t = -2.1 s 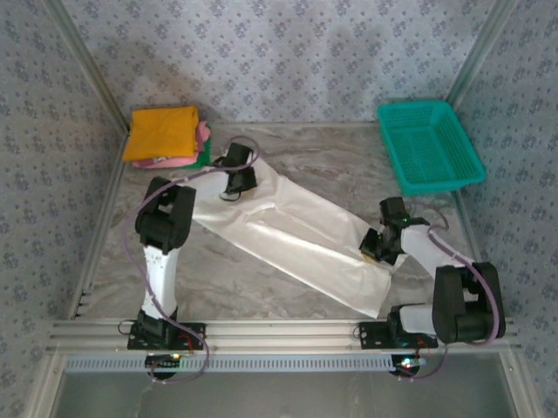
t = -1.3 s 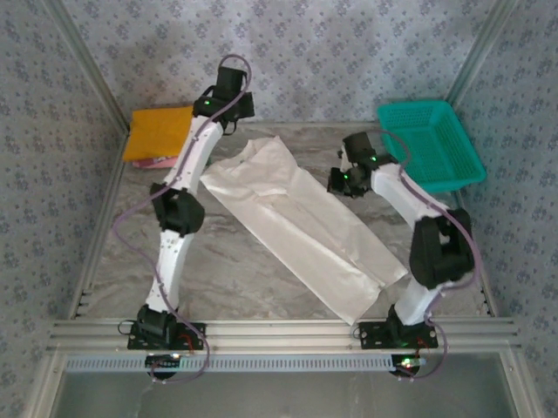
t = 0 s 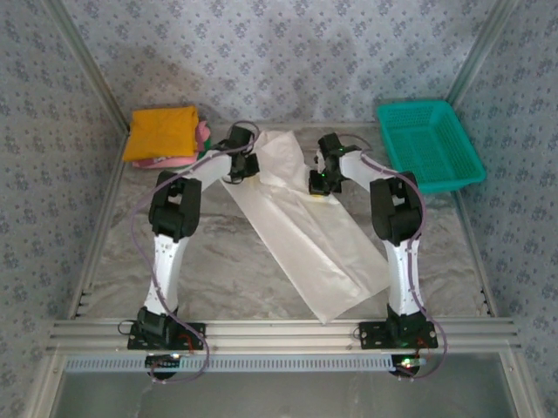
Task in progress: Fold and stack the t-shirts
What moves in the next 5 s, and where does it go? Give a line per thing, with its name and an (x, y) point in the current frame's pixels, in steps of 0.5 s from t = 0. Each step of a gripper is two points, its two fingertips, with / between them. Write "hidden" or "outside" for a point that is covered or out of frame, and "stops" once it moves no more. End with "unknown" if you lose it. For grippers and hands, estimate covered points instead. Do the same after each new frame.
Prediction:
white t-shirt: (306, 223) (299, 224) (296, 224) (300, 221) (311, 210) (314, 207) (306, 208) (296, 209) (285, 211) stops
robot's left gripper: (250, 172)/(250, 172) (262, 141)/(262, 141) (240, 162)/(240, 161) (258, 168)/(258, 168) (282, 154)/(282, 154) (264, 154)/(264, 154) (292, 220)/(292, 220) (280, 233)/(280, 233) (250, 231)/(252, 231) (219, 275)/(234, 270) (225, 289)/(237, 283)
robot's right gripper: (314, 195)/(314, 195) (301, 205)/(302, 205) (313, 165)/(313, 165) (306, 175)/(306, 175) (328, 153)/(329, 154) (331, 149)/(332, 149) (346, 220)/(347, 220) (327, 235)/(327, 235) (307, 245)/(312, 246) (323, 283)/(335, 289) (316, 286)/(327, 292)

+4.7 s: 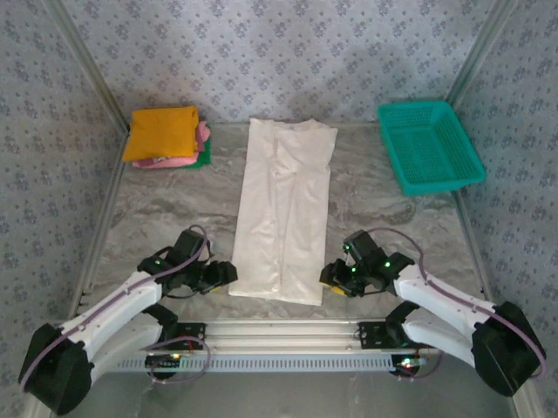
white t-shirt: (283, 211) (283, 211) (283, 211) (283, 211) (283, 211) (283, 211) (285, 205) (287, 212) (286, 193) (286, 183) (286, 180)
robot's left gripper: (223, 284)/(236, 278) (226, 292)/(238, 286) (229, 291)/(233, 289) (239, 281)/(239, 281) (239, 278)/(239, 278) (239, 277)/(239, 277) (241, 274)/(241, 273) (238, 285)/(238, 285) (248, 218)/(248, 218) (244, 184)/(244, 184) (248, 176)/(248, 176)
robot's right gripper: (321, 282)/(332, 288) (316, 286)/(327, 292) (316, 287)/(326, 293) (317, 288)/(327, 293) (314, 294)/(322, 299) (320, 299)/(320, 300) (320, 275)/(321, 276) (331, 295)/(331, 296) (327, 231)/(328, 231) (328, 189)/(329, 189) (330, 184)/(331, 184)

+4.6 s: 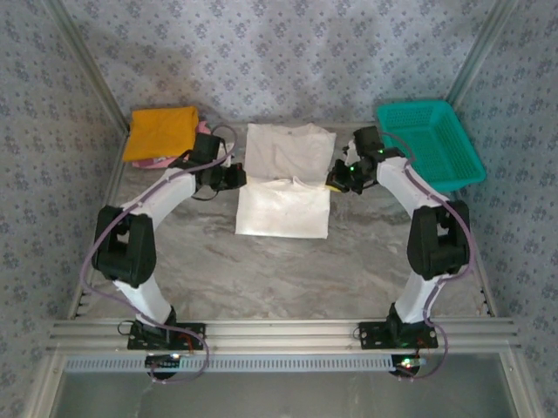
white t-shirt: (286, 181) (286, 179) (286, 177) (286, 177) (286, 177) (287, 176) (287, 175) (287, 175) (285, 181) (282, 186) (280, 192)
robot's left gripper: (244, 180)/(244, 180) (249, 174)/(249, 174) (249, 169)/(249, 169) (231, 163)/(249, 162) (260, 193)/(260, 193) (267, 167)/(267, 167) (247, 150)/(247, 150) (254, 196)/(254, 196) (251, 214)/(251, 214) (237, 235)/(242, 235) (224, 255)/(240, 248)
robot's right gripper: (328, 185)/(328, 186) (331, 181)/(331, 181) (328, 170)/(328, 170) (328, 152)/(338, 155) (307, 197)/(308, 197) (309, 178)/(309, 178) (321, 164)/(321, 164) (301, 188)/(301, 188) (306, 215)/(306, 215) (313, 230)/(315, 231) (330, 232)/(340, 238)

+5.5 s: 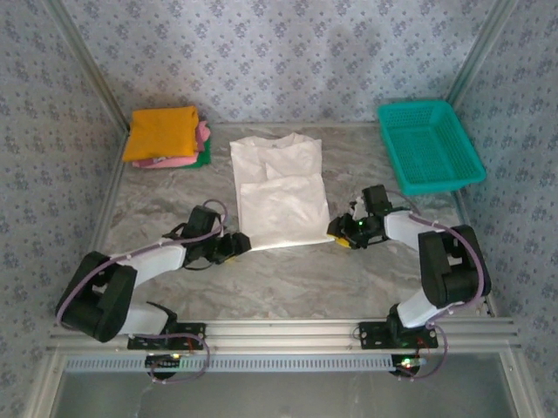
white t-shirt: (280, 192) (280, 192) (280, 192) (280, 192) (280, 192) (281, 202) (282, 205) (283, 196) (285, 187) (284, 180) (282, 175)
robot's left gripper: (237, 254)/(250, 247) (239, 252)/(252, 245) (240, 252)/(249, 247) (246, 240)/(254, 237) (249, 239)/(249, 239) (241, 237)/(242, 237) (231, 249)/(231, 249) (242, 179)/(242, 179) (243, 161)/(243, 161) (244, 163)/(244, 163) (238, 159)/(238, 159)
robot's right gripper: (328, 234)/(337, 240) (328, 237)/(335, 242) (324, 235)/(331, 240) (321, 231)/(326, 235) (323, 232)/(324, 233) (321, 232)/(322, 232) (323, 249)/(324, 250) (323, 180)/(324, 181) (324, 161)/(325, 162) (322, 156)/(323, 157) (318, 143)/(319, 143)

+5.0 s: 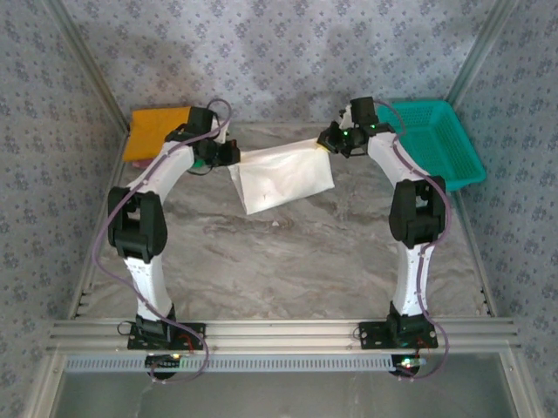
white t-shirt: (282, 175) (270, 173) (269, 172) (274, 173) (281, 175) (287, 176) (287, 176) (287, 176) (287, 176) (290, 176) (293, 176)
robot's left gripper: (238, 159)/(238, 159) (203, 154)/(222, 148) (238, 164)/(238, 164) (250, 184)/(250, 184) (257, 180)/(257, 180) (275, 174)/(275, 174) (272, 192)/(272, 192) (259, 186)/(259, 186) (250, 196)/(256, 194) (240, 170)/(259, 165) (248, 177)/(264, 172)
robot's right gripper: (319, 143)/(319, 144) (303, 109)/(311, 119) (292, 145)/(292, 146) (296, 170)/(296, 170) (309, 183)/(309, 183) (288, 177)/(289, 178) (293, 187)/(293, 187) (309, 193)/(309, 193) (316, 191)/(319, 194) (327, 175)/(339, 184) (323, 172)/(334, 181)

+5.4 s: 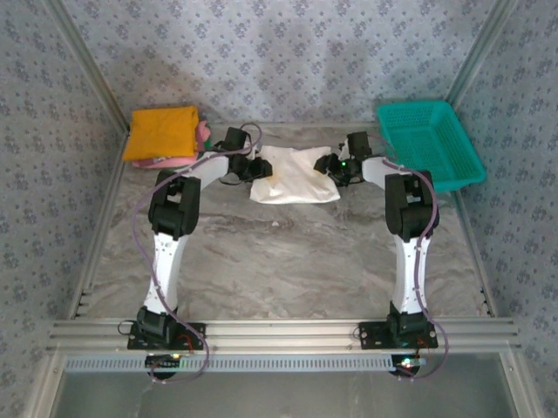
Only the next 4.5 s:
white t-shirt: (295, 176) (261, 157) (227, 138) (194, 119) (178, 114) (170, 120) (169, 126) stops
robot's left gripper: (266, 176)/(271, 174) (258, 170)/(259, 170) (225, 118)/(226, 119) (184, 105)/(185, 105) (165, 89)/(166, 89) (135, 115)/(145, 116) (80, 100)/(115, 97) (129, 189)/(161, 181) (150, 216)/(180, 212) (164, 202)/(193, 201)
robot's right gripper: (315, 169)/(324, 177) (317, 164)/(336, 178) (338, 154)/(359, 169) (339, 178)/(361, 193) (341, 179)/(363, 194) (344, 176)/(366, 192) (345, 166)/(371, 177) (359, 175)/(389, 181) (378, 202)/(409, 207) (373, 200)/(402, 202)

